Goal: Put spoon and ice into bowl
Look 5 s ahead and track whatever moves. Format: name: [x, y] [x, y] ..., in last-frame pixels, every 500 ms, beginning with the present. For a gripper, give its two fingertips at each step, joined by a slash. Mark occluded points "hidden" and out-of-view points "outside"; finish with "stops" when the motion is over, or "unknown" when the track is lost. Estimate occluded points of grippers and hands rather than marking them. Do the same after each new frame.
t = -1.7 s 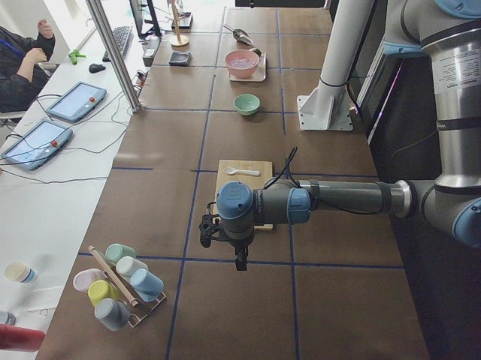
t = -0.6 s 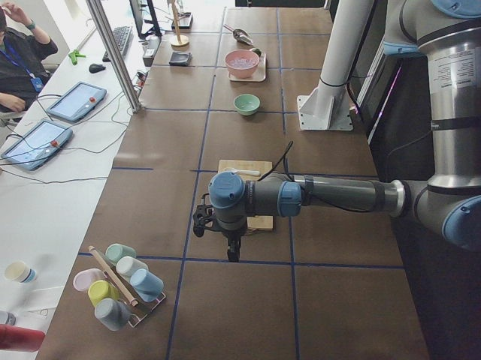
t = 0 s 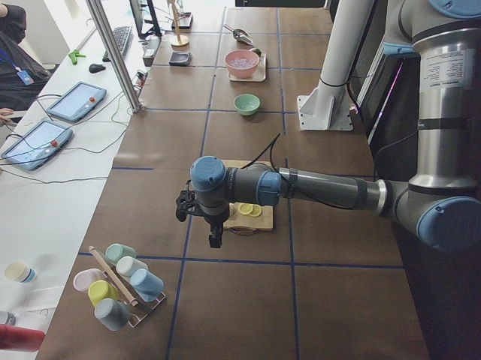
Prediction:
white spoon: hidden hidden hidden [241, 172] [241, 172] [241, 172] [241, 170] [238, 158] [235, 147] [233, 135] [238, 120]
left gripper: [215, 248]/[216, 244] [206, 219]/[208, 215] [211, 197]/[212, 194] [224, 185]/[225, 182] [237, 178]/[238, 176] [241, 178]/[242, 175] [242, 177]/[242, 174] [240, 165]/[240, 161] [237, 152]/[237, 149] [236, 139]/[236, 136] [241, 124]/[241, 121]
right gripper: [250, 7]/[250, 5] [243, 9]/[243, 6] stops

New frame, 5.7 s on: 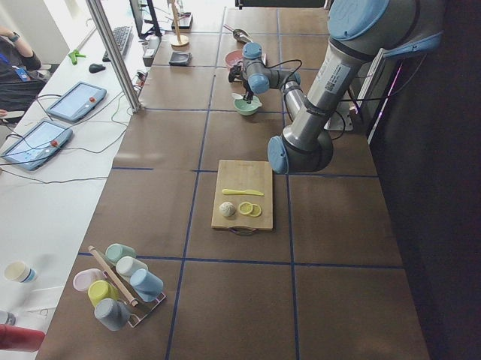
left gripper: [247, 103]/[247, 100] [246, 105]/[246, 102] [245, 109]/[245, 106] [229, 122]/[227, 118] [215, 141]/[212, 137] [212, 208]/[212, 203] [216, 235]/[217, 231] [223, 247]/[223, 242] [226, 248]/[226, 244] [229, 250]/[229, 245] [230, 251]/[231, 246]
right gripper: [240, 10]/[240, 7] [240, 10]/[240, 7] [240, 10]/[240, 8] [239, 10]/[239, 8] [238, 11]/[238, 9] [233, 16]/[233, 14] [230, 24]/[230, 22] [229, 34]/[229, 31] [234, 46]/[234, 43] [240, 58]/[240, 55] [243, 63]/[243, 61]

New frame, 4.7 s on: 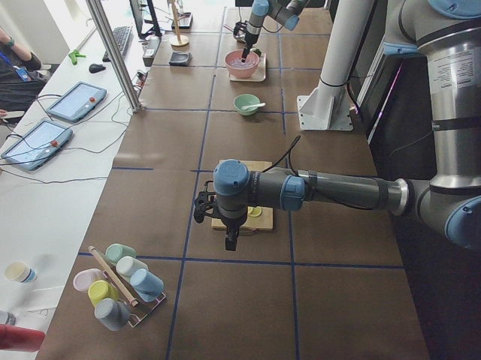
clear ice cube: [241, 64] [241, 64] [241, 64] [241, 64] [241, 63] [241, 63] [240, 64] [240, 73] [242, 86] [243, 100] [244, 106]
right gripper: [243, 63]/[243, 61] [242, 64]/[242, 62] [242, 65]/[242, 62] [242, 65]/[242, 62] [241, 64]/[241, 62] [241, 63]/[241, 61] [240, 65]/[240, 62] [240, 73]/[240, 71] [242, 86]/[242, 84] [243, 100]/[243, 97] [238, 97]/[238, 95]

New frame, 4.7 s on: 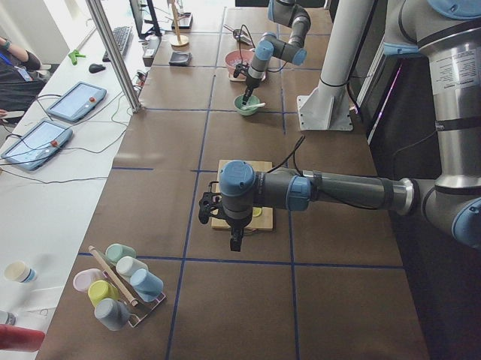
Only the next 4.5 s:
right gripper: [243, 106]/[243, 103] [234, 89]/[234, 87] [224, 73]/[224, 71] [218, 54]/[218, 52] [225, 28]/[225, 26] [230, 9]/[230, 7] outside outside outside outside

